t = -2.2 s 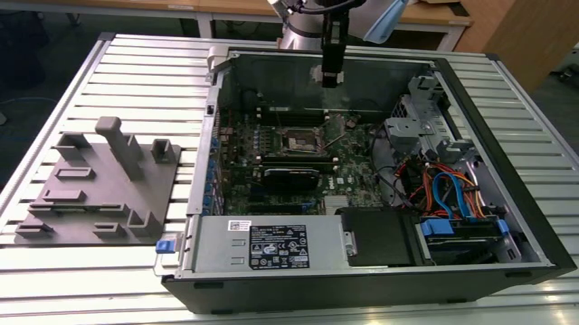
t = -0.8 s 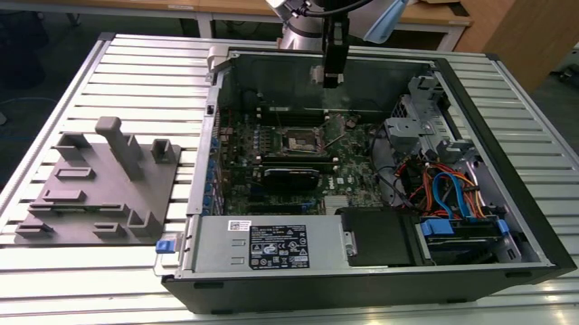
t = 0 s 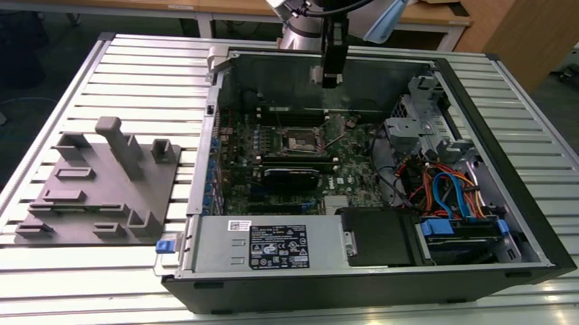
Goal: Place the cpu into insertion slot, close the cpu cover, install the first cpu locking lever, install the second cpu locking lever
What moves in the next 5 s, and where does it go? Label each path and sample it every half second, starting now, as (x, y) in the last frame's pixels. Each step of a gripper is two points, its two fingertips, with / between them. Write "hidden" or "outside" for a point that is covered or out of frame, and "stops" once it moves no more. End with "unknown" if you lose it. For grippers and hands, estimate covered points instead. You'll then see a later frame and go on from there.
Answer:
gripper: (327, 95)/(326, 78) (327, 96)/(325, 78) (327, 96)/(325, 78) (327, 96)/(325, 78) (327, 96)/(325, 78) (327, 96)/(325, 78) (326, 96)/(324, 79) (325, 100)/(322, 82) (322, 103)/(319, 85) stops

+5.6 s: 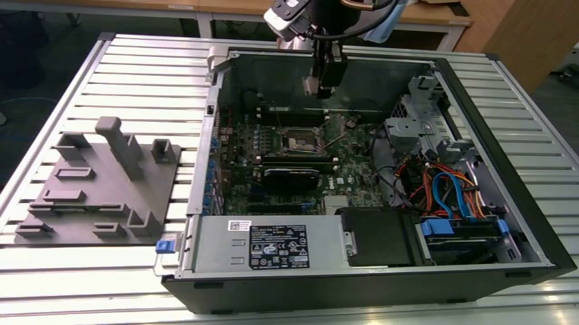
cpu with grey holder: (319, 87) (319, 87) (319, 87) (319, 87) (319, 87) (319, 87) (318, 90) (317, 93) (315, 96) (313, 99) (313, 101)
gripper: (321, 105)/(317, 88) (321, 105)/(317, 88) (321, 105)/(317, 88) (321, 105)/(317, 88) (321, 105)/(317, 88) (321, 105)/(317, 88) (321, 107)/(316, 90) (319, 111)/(314, 94) (317, 115)/(313, 97) (316, 118)/(312, 101) (315, 120)/(312, 103)

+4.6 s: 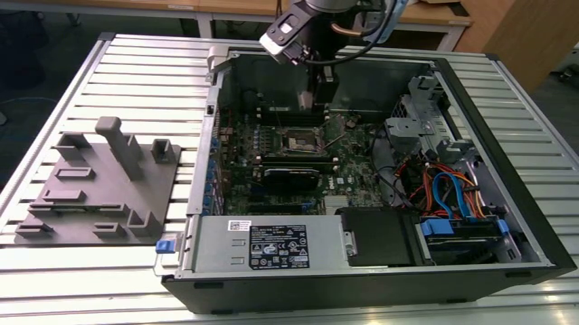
cpu with grey holder: (313, 100) (312, 101) (312, 103) (312, 104) (312, 105) (312, 106) (311, 106) (311, 107) (311, 110) (310, 114) (309, 117)
gripper: (316, 119)/(312, 102) (315, 120)/(312, 103) (315, 121)/(312, 104) (315, 122)/(312, 105) (315, 123)/(312, 106) (315, 123)/(312, 106) (315, 123)/(312, 106) (315, 124)/(311, 107) (314, 127)/(311, 110) (313, 131)/(310, 114) (312, 134)/(309, 117)

